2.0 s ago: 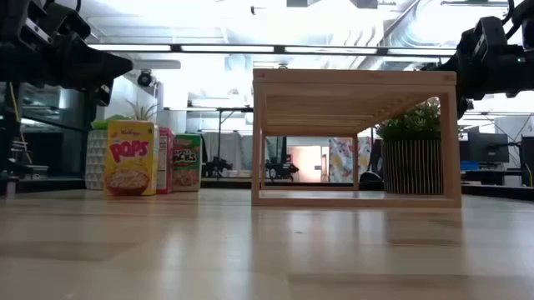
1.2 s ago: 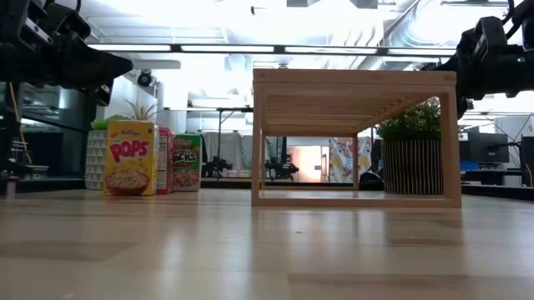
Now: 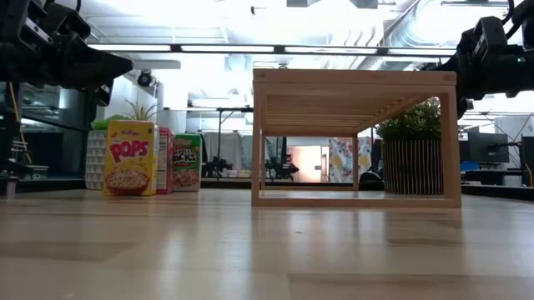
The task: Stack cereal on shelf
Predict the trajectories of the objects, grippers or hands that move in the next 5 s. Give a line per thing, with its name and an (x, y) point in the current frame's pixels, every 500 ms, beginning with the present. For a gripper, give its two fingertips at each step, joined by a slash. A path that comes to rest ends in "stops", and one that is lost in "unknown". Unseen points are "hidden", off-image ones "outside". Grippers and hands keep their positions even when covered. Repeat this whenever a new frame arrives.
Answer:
robot's right gripper: (405, 99)/(405, 99) (405, 99)/(405, 99) (405, 99)/(405, 99) (405, 99)/(405, 99) (405, 99)/(405, 99) (405, 99)/(405, 99) (405, 99)/(405, 99) (405, 99)/(405, 99) (405, 99)/(405, 99) (426, 32)/(425, 32) outside

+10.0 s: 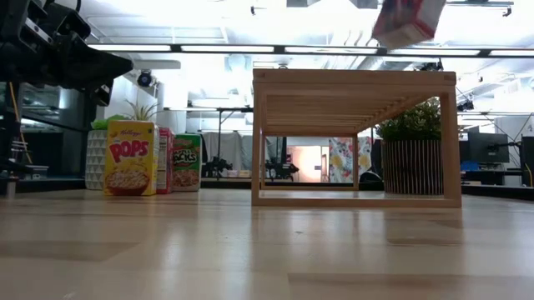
red Froot Loops box: (412, 10) (424, 32) (418, 35) (413, 37) (408, 38) (406, 37) stops
robot's right gripper: (409, 5)/(424, 15) (411, 40)/(429, 47) (408, 39)/(427, 46) (406, 38)/(432, 47) (402, 37)/(435, 48) (399, 29)/(428, 44) (397, 20)/(424, 39) (401, 7)/(424, 32) outside/(432, 7) (430, 11)/(451, 30) (450, 55)/(458, 60)

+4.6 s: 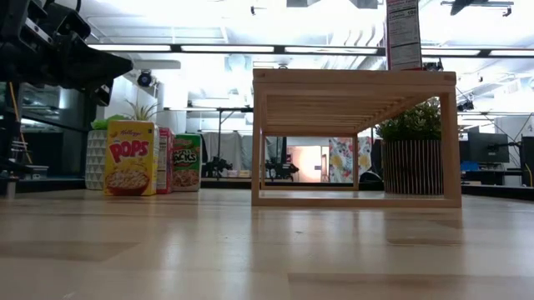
robot's left gripper: (131, 66)/(131, 66) (131, 66)/(131, 66) (131, 66)/(131, 66) (131, 66)/(131, 66) (131, 66)/(131, 66) (131, 65)/(131, 65) outside (172, 67)/(186, 52) (151, 115)/(176, 107) (144, 122)/(171, 119) (149, 134)/(177, 132)
robot's right gripper: (429, 20)/(449, 37) (449, 63)/(451, 64) (416, 78)/(416, 78) (402, 78)/(402, 78) (411, 64)/(411, 64) (404, 29)/(407, 32) (395, 21)/(412, 36) stops

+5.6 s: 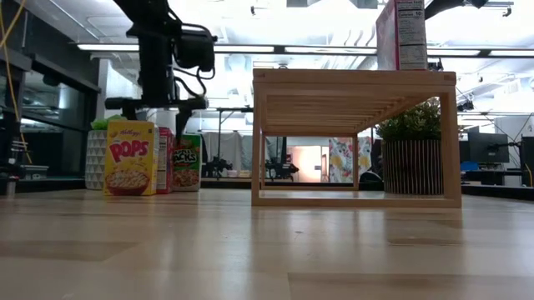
red Froot Loops box: (157, 161) (157, 161) (160, 146) (196, 73) (280, 1) (313, 11) (324, 29) (324, 30) (325, 31) (329, 34) (334, 36)
robot's left gripper: (149, 148)/(178, 148) (148, 153)/(175, 154) (157, 149)/(170, 149) (192, 58)/(201, 48) outside (314, 5)/outside (324, 20)/(323, 12) (323, 21)/(321, 14) (323, 23)/(321, 11) (320, 10)/outside (301, 16)/(302, 6)

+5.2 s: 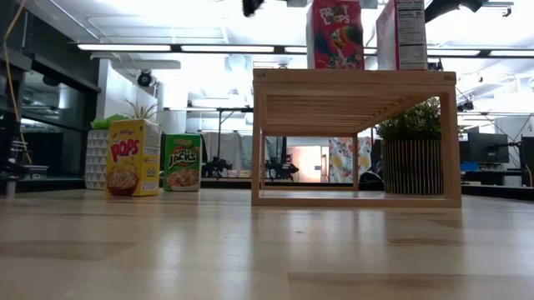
red Froot Loops box: (402, 37) (402, 37) (402, 37) (402, 37) (402, 37) (401, 37) (416, 37) stops
red Froot Loops box: (335, 37) (335, 38) (335, 37) (337, 38) (339, 39) (341, 40) (353, 40) stops
wooden shelf: (356, 138) (356, 138) (356, 138) (356, 138) (356, 138) (356, 138) (368, 138) (373, 138) stops
robot's left gripper: outside (282, 36)/(282, 36) (316, 45)/(316, 45) (315, 61)/(315, 61) (315, 61)/(315, 61) (312, 70)/(312, 70) (323, 85)/(323, 85) (329, 80)/(329, 80) (328, 81)/(328, 81) (327, 79)/(327, 79) (332, 67)/(332, 67)
robot's right gripper: (391, 31)/(409, 44) (392, 31)/(410, 44) (392, 32)/(410, 44) (392, 31)/(410, 44) (392, 31)/(410, 44) (392, 31)/(410, 43) (392, 31)/(410, 43) (392, 31)/(410, 43) (421, 48)/(437, 58) (456, 70)/(456, 70) (418, 82)/(418, 82)

